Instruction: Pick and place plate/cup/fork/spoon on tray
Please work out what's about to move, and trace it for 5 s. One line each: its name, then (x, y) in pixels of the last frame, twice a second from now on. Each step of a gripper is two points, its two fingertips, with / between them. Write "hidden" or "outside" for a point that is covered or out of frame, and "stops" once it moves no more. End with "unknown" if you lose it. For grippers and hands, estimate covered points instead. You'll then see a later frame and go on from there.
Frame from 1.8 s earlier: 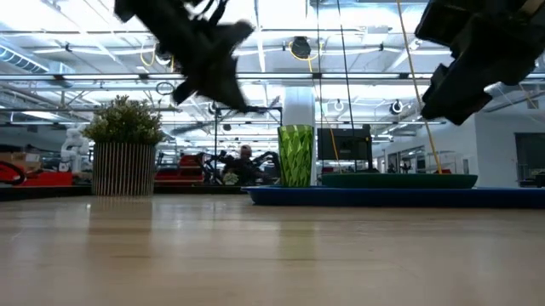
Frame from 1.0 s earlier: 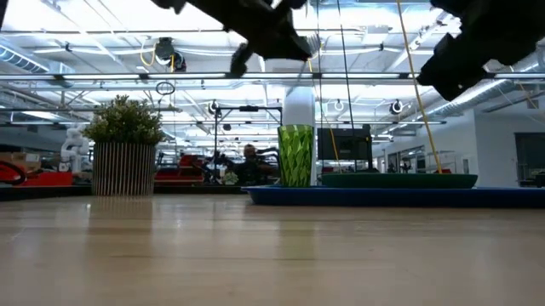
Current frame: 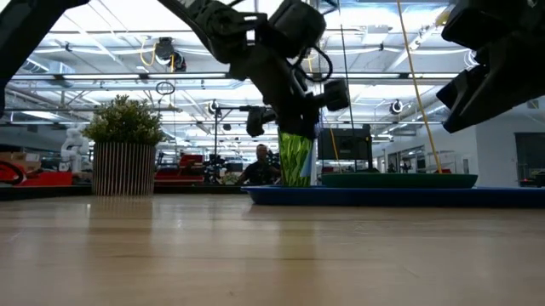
fork with light blue handle: (312, 147) (312, 156) (313, 166) (308, 171) (307, 176) hidden hidden hidden hidden hidden hidden
robot's left gripper: (316, 136)/(316, 136) (316, 151)/(316, 151) (315, 165)/(315, 165) (306, 171)/(307, 171) (304, 181)/(304, 181) (304, 185)/(307, 184) (302, 180)/(308, 178) (299, 163)/(302, 163) (290, 173)/(290, 173) (291, 192)/(291, 192) (287, 198)/(286, 198)
robot's right gripper: (459, 117)/(447, 124) (453, 115)/(441, 120) (457, 70)/(445, 80) (465, 51)/(451, 63) (462, 38)/(448, 51) (462, 37)/(448, 50) (470, 33)/(454, 47) (479, 30)/(462, 44) (472, 33)/(455, 46) stops

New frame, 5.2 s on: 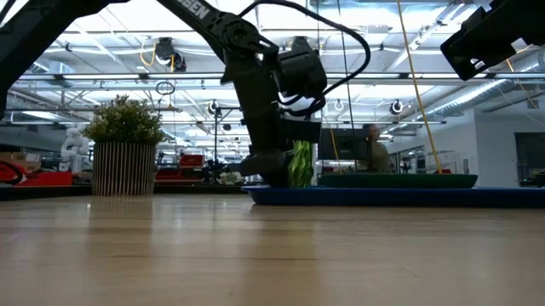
robot's left gripper: (286, 203)/(286, 203) (293, 203)/(293, 203) (294, 203)/(294, 203) (297, 199)/(297, 200) (313, 193)/(313, 194) (313, 193)/(313, 194) (317, 199)/(317, 200) (329, 193)/(330, 194) (324, 175)/(324, 176) (323, 196)/(323, 197) (324, 195)/(324, 195)

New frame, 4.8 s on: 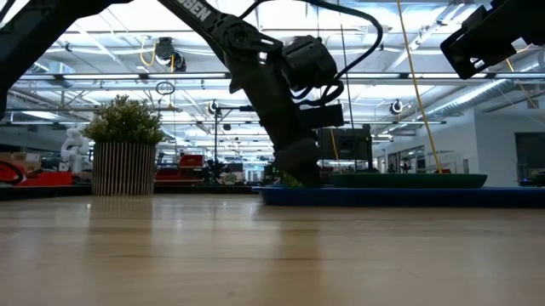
robot's left gripper: (324, 195)/(324, 196) (333, 189)/(333, 189) (322, 192)/(322, 192) (326, 199)/(326, 199) (338, 193)/(338, 193) (346, 141)/(346, 141) (306, 69)/(307, 68) (238, 56)/(238, 55) (207, 76)/(207, 75) (206, 40)/(206, 39) (207, 8)/(207, 6)
robot's right gripper: (474, 33)/(457, 46) (474, 32)/(457, 46) (474, 32)/(457, 46) (474, 32)/(457, 46) (474, 32)/(457, 46) (473, 32)/(458, 48) (500, 73)/(495, 95) outside outside outside outside

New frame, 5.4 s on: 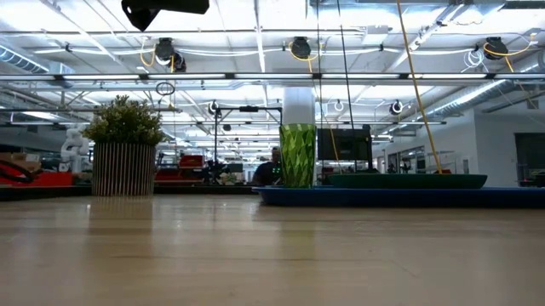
spoon with teal handle: hidden hidden hidden hidden hidden (484, 147) (403, 106) (341, 56) (323, 29) (327, 29) (322, 24)
robot's left gripper: (207, 8)/(207, 6) (213, 14)/(213, 12) (225, 29)/(225, 28) (232, 38)/(232, 37) (238, 47)/(238, 47) (241, 52)/(241, 52) (241, 57)/(244, 52) (255, 30)/(264, 11) (282, 35)/(303, 19) (300, 46)/(325, 27) (302, 30)/(328, 8)
robot's right gripper: outside outside outside outside outside (543, 173)/outside (399, 111)/(400, 112) (326, 42)/(327, 43) outside outside outside

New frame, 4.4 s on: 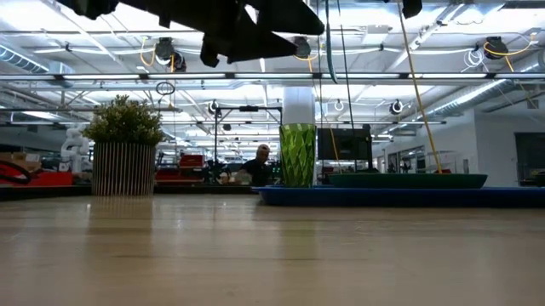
spoon with teal handle: (328, 30) (323, 26) (319, 21) (316, 19) (314, 18) hidden hidden hidden hidden hidden hidden
robot's left gripper: (296, 47)/(321, 28) (302, 34)/(328, 14) (302, 34)/(329, 11) (305, 41)/(331, 16) (315, 60)/(328, 52) (321, 55)/(322, 55) (335, 3)/(335, 2) outside outside outside outside

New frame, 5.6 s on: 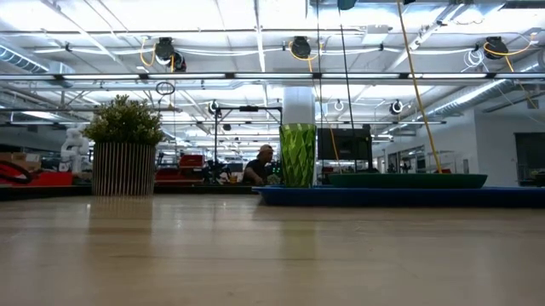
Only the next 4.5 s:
spoon with teal handle: (346, 3) (347, 14) (351, 22) (348, 24) (348, 23) (347, 23) (347, 23) hidden hidden hidden
robot's right gripper: outside (336, 4)/(336, 4) (338, 18)/(338, 18) (340, 19)/(340, 19) (335, 17)/(335, 17) (337, 17)/(337, 17) (330, 14)/(332, 14) outside outside outside

